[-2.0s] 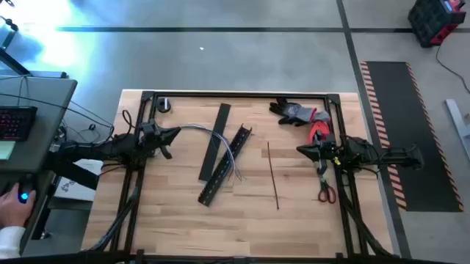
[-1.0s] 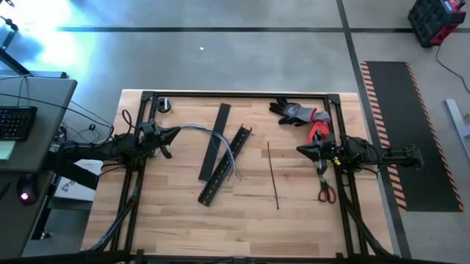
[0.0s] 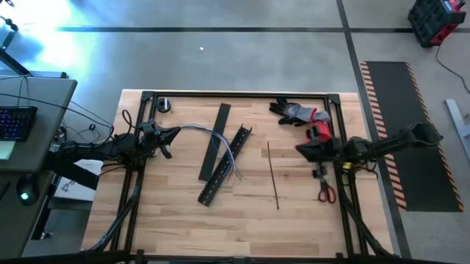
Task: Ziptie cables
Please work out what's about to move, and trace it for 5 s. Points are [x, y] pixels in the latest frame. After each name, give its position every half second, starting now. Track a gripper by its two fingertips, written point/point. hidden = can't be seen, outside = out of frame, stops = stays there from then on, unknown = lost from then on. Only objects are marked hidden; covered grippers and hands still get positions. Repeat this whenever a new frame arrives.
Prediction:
bundle of multicolored wires: [217, 136] [217, 136] [217, 136] [217, 136] [217, 136] [217, 136] [217, 135] [225, 131] [247, 134] [269, 138] [254, 154]
robot's left gripper: [180, 128]/[180, 128] [181, 129]/[181, 129] [182, 130]/[182, 130] [181, 136]/[181, 136] [178, 142]/[178, 142] [178, 142]/[178, 142] [178, 138]/[178, 138] [181, 135]/[181, 135] [189, 143]/[189, 144] [208, 149]/[207, 158] [232, 156]/[230, 164]
robot's right gripper: [293, 146]/[293, 146] [241, 143]/[241, 143] [221, 137]/[223, 133] [195, 136]/[199, 125] [203, 131]/[209, 122] [207, 135]/[212, 128] [207, 132]/[207, 131] [213, 115]/[213, 115] [246, 116]/[246, 116] [268, 132]/[268, 132] [254, 154]/[254, 154]

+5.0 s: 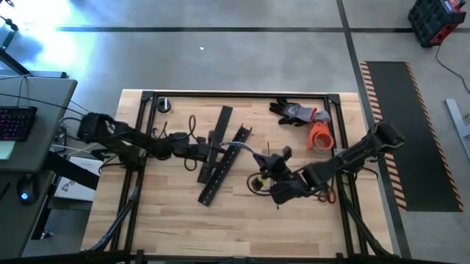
bundle of multicolored wires: [254, 154] [248, 158] [245, 159] [247, 158] [248, 159] [248, 165] [248, 165] [243, 170] [238, 176] [242, 185] [242, 185]
robot's left gripper: [232, 156]/[230, 164] [231, 143]/[229, 151] [228, 134]/[226, 141] [221, 133]/[218, 139] [224, 151]/[222, 159] [222, 150]/[218, 159] [222, 153]/[221, 155] [214, 151]/[214, 151] [216, 150]/[216, 150] [223, 163]/[223, 163] [223, 167]/[223, 167]
robot's right gripper: [254, 154]/[254, 154] [249, 161]/[249, 161] [245, 161]/[245, 161] [247, 160]/[247, 160] [247, 159]/[247, 159] [247, 166]/[247, 166] [247, 165]/[247, 165] [246, 165]/[246, 164] [241, 166]/[248, 154] [223, 169]/[227, 157] [223, 167]/[224, 164]

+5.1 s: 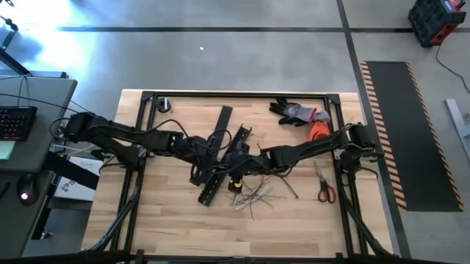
bundle of multicolored wires: [242, 185] [245, 184] [246, 180] [241, 183] [259, 187] [265, 182] stops
black slotted cable duct: [225, 166] [225, 166] [225, 166] [225, 166] [225, 166] [225, 166] [225, 166] [225, 166] [223, 164] [213, 151] [208, 130]
robot's left gripper: [222, 167]/[222, 168] [207, 147]/[205, 156] [200, 141]/[200, 151] [200, 144]/[199, 153] [201, 144]/[200, 154] [212, 155]/[211, 163] [215, 151]/[215, 158] [204, 146]/[204, 153] [202, 157]/[202, 165] [200, 157]/[200, 165] [196, 150]/[196, 158]
robot's right gripper: [223, 167]/[223, 166] [228, 161]/[228, 161] [219, 157]/[219, 157] [238, 158]/[238, 158] [272, 148]/[272, 148] [281, 141]/[285, 140] [268, 140]/[279, 133] [228, 163]/[228, 150] [239, 162]/[234, 154] [227, 148]/[227, 148] [216, 137]/[216, 137]

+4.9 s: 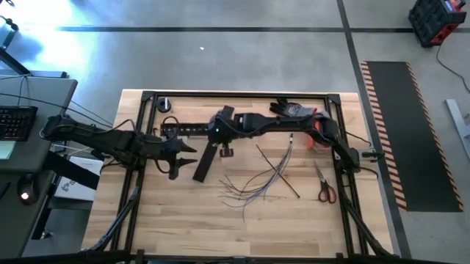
black slotted cable duct: [205, 130] [220, 131] [225, 115] [227, 113] [226, 114] [225, 117] [227, 121] [229, 121] [234, 124] [236, 131] [239, 131]
flat black duct cover: [214, 144] [214, 144] [214, 144] [214, 144] [217, 144] [221, 144] [213, 144] [188, 143] [187, 146] [183, 148] [181, 149]
robot's left gripper: [196, 151]/[197, 159] [196, 150]/[196, 158] [201, 155]/[203, 161] [203, 152]/[209, 162] [208, 154]/[216, 162] [210, 153]/[219, 160] [199, 156]/[205, 159] [177, 159]/[181, 161] [175, 161]/[179, 163] [176, 153]/[185, 157] [183, 152]/[191, 158]
robot's right gripper: [216, 136]/[216, 136] [224, 139]/[224, 139] [227, 122]/[227, 122] [229, 119]/[229, 119] [229, 121]/[229, 121] [228, 124]/[228, 124] [230, 127]/[230, 127] [232, 127]/[232, 127] [238, 130]/[238, 130] [243, 139]/[243, 139] [247, 139]/[247, 132]

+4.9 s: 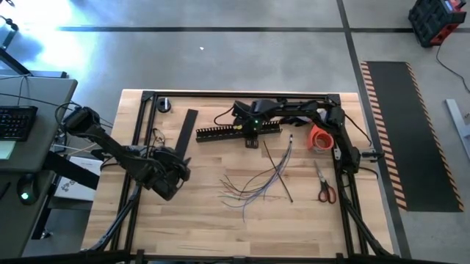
bundle of multicolored wires: [265, 183] [265, 183] [265, 183] [265, 183] [265, 183] [265, 183] [265, 183] [265, 182] [263, 180] [260, 178] [245, 178]
black zip tie: [278, 172] [278, 172] [277, 173] [277, 173] [274, 177] [270, 181] [269, 182] [269, 182] [269, 182] [266, 180] [254, 188]
robot's left gripper: [182, 152]/[191, 158] [191, 157]/[198, 165] [209, 163]/[213, 174] [216, 159]/[219, 170] [216, 160]/[219, 172] [224, 170]/[226, 182] [226, 173]/[227, 185] [226, 173]/[227, 184] [225, 173]/[227, 184] [225, 173]/[226, 184] [214, 165]/[215, 178]
robot's right gripper: [247, 139]/[247, 135] [263, 135]/[264, 126] [287, 183]/[289, 178] [282, 188]/[283, 187] [273, 198]/[273, 198] [264, 197]/[264, 197] [255, 198]/[255, 188] [250, 199]/[248, 184] [249, 188]/[247, 176] [242, 182]/[242, 181] [221, 181]/[221, 181]

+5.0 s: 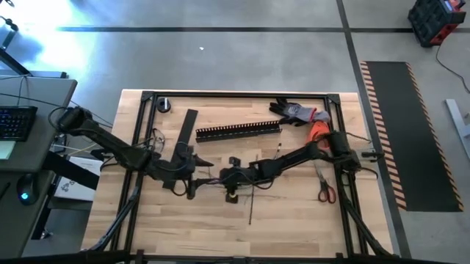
black zip tie: [253, 188] [248, 191] [248, 191] [248, 191] [248, 191] [248, 191] [250, 190] [255, 185] [258, 180] [257, 176] [256, 176]
robot's left gripper: [213, 165]/[214, 178] [211, 163]/[213, 176] [210, 165]/[213, 177] [216, 163]/[219, 175] [224, 160]/[228, 171] [226, 169]/[230, 179] [225, 169]/[230, 179] [229, 174]/[233, 184] [236, 179]/[238, 191] [248, 177]/[249, 189] [258, 176]/[259, 187]
robot's right gripper: [219, 182]/[219, 182] [212, 182]/[212, 177] [243, 176]/[242, 166] [251, 208]/[249, 199] [252, 213]/[248, 205] [251, 226]/[244, 222] [247, 221]/[244, 219] [237, 209]/[237, 209] [248, 191]/[248, 191] [258, 178]/[258, 178] [253, 177]/[253, 177]

